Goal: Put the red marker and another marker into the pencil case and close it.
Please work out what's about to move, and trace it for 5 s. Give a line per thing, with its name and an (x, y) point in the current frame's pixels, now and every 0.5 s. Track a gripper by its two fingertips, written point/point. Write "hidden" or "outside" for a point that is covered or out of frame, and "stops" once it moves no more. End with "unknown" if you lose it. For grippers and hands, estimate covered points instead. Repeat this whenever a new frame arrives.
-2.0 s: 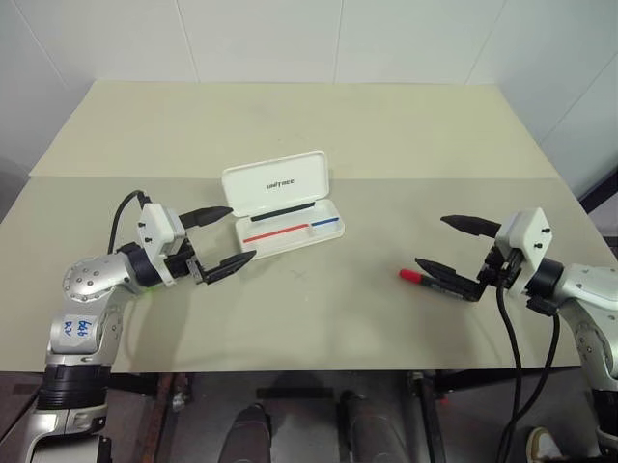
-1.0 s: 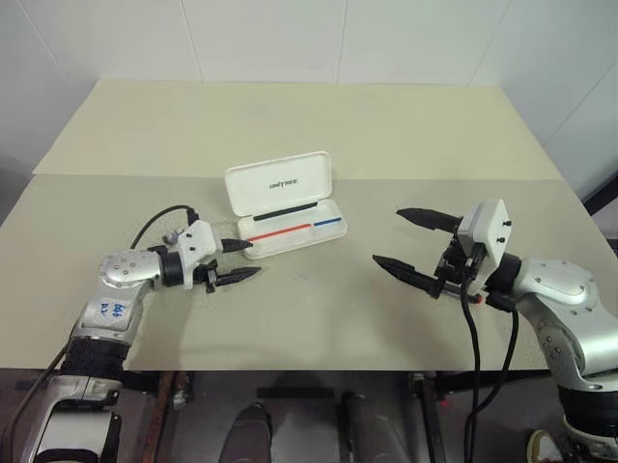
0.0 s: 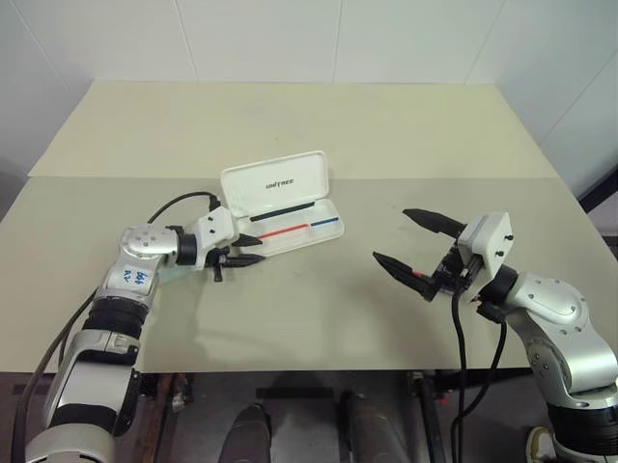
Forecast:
white pencil case: (283, 205) (288, 202) (308, 225) (328, 248) (324, 252) (323, 258) stops
red-capped black marker: (438, 286) (438, 286) (438, 286) (438, 286) (438, 286) (438, 286) (438, 286) (438, 286) (438, 285) (434, 280) (432, 265)
left gripper: (263, 242)/(266, 258) (267, 250)/(268, 255) (279, 271)/(281, 276) (292, 291)/(293, 297) (288, 294)/(290, 301) (289, 298)/(288, 314) (280, 275)/(279, 308) (238, 252)/(239, 303) (230, 241)/(231, 292) (228, 233)/(230, 285) (226, 232)/(229, 284)
right gripper: (403, 210)/(373, 253) (402, 195)/(370, 238) (421, 209)/(389, 253) (439, 224)/(408, 267) (437, 223)/(405, 265) (430, 223)/(398, 266) (428, 231)/(400, 272) (445, 266)/(425, 302) (453, 273)/(438, 304) (450, 278)/(442, 296) (450, 267)/(444, 281)

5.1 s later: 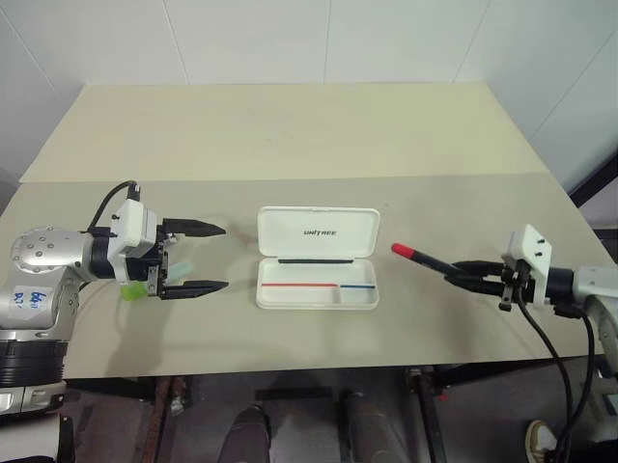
red-capped black marker: (432, 262) (370, 259) (317, 263) (308, 270) stops
green and pale blue highlighter: (156, 282) (156, 282) (156, 282) (156, 282) (156, 282) (156, 282) (156, 282) (156, 282) (156, 281) (170, 275) (210, 264)
left gripper: (226, 231)/(229, 284) (223, 231)/(227, 283) (222, 233)/(227, 284) (223, 234)/(228, 285) (225, 236)/(231, 286) (221, 242)/(228, 291) (189, 249)/(202, 292) (158, 256)/(176, 294) (148, 269)/(165, 295) (165, 270)/(176, 287) (204, 259)/(213, 278)
right gripper: (450, 264)/(444, 278) (390, 257)/(385, 271) (336, 257)/(333, 272) (325, 261)/(323, 280) (322, 249)/(323, 285) (346, 228)/(340, 277) (364, 218)/(353, 266) (383, 208)/(366, 255) (391, 203)/(371, 251) stops

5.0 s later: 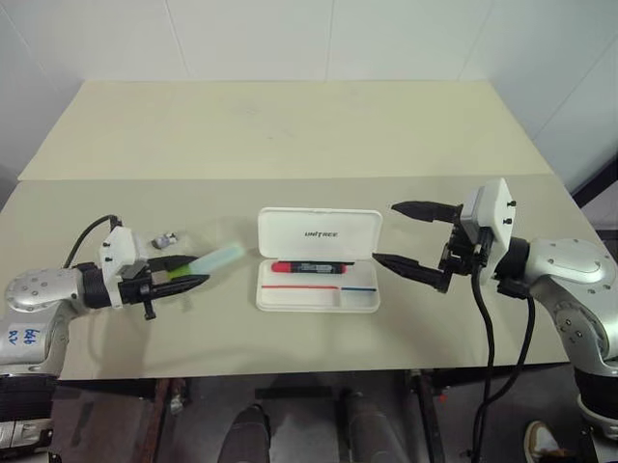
green and pale blue highlighter: (206, 263) (262, 279) (297, 281) (304, 289) (305, 291) stops
left gripper: (200, 258)/(210, 277) (258, 270)/(262, 292) (292, 271)/(295, 292) (301, 280)/(301, 299) (304, 279)/(302, 301) (306, 277)/(303, 303) (303, 274)/(300, 307) (228, 239)/(244, 282) (150, 229)/(182, 254) (163, 228)/(193, 245) (177, 229)/(195, 239)
right gripper: (391, 206)/(372, 255) (395, 222)/(376, 268) (405, 251)/(385, 297) (407, 248)/(384, 294) (406, 243)/(383, 289) (405, 238)/(381, 284) (405, 236)/(380, 282) (395, 235)/(372, 281) (387, 231)/(367, 277) stops

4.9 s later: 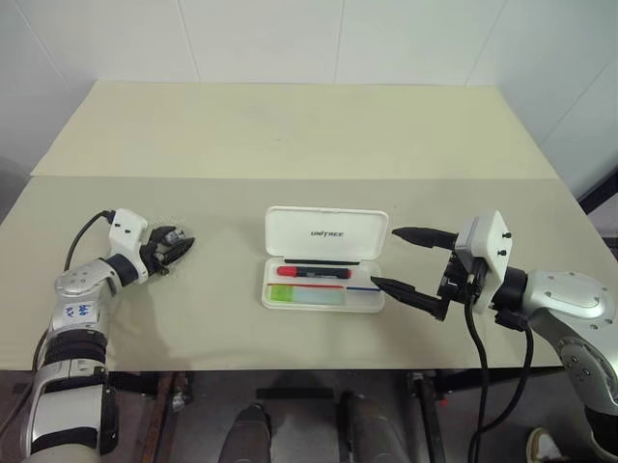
small grey-purple eraser: (173, 237) (184, 246) (230, 260) (290, 273) (327, 280) (355, 285) (363, 293) (368, 298) stops
left gripper: (176, 228)/(194, 238) (187, 241)/(198, 247) (233, 254)/(242, 263) (294, 266)/(301, 280) (330, 272)/(339, 285) (357, 275)/(366, 292) (368, 277)/(374, 302) (377, 274)/(381, 315) (346, 255)/(353, 296) (259, 237)/(269, 269) (234, 208)/(236, 212)
right gripper: (391, 231)/(370, 277) (387, 240)/(372, 291) (402, 248)/(387, 302) (433, 254)/(413, 303) (437, 248)/(413, 296) (438, 243)/(411, 291) (434, 242)/(407, 291) (432, 242)/(405, 290) (429, 242)/(402, 290) (420, 238)/(396, 285) (412, 231)/(390, 280)

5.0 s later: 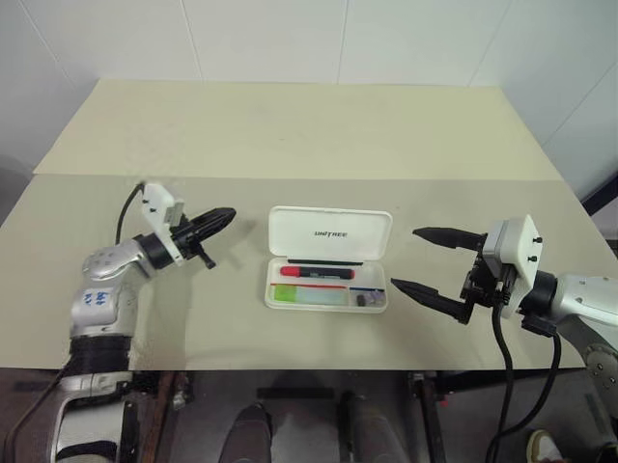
white pencil case: (323, 258) (325, 259) (327, 259) (326, 259) (326, 259) (326, 259) (326, 261) (328, 278) (327, 283) stops
left gripper: (234, 208)/(236, 212) (257, 208)/(259, 213) (276, 213)/(278, 218) (293, 250)/(294, 255) (273, 185)/(275, 189) (267, 196)/(269, 200) (280, 200)/(282, 204) (286, 231)/(287, 235) (284, 268)/(285, 273) (292, 282)/(292, 287) (292, 266)/(291, 271)

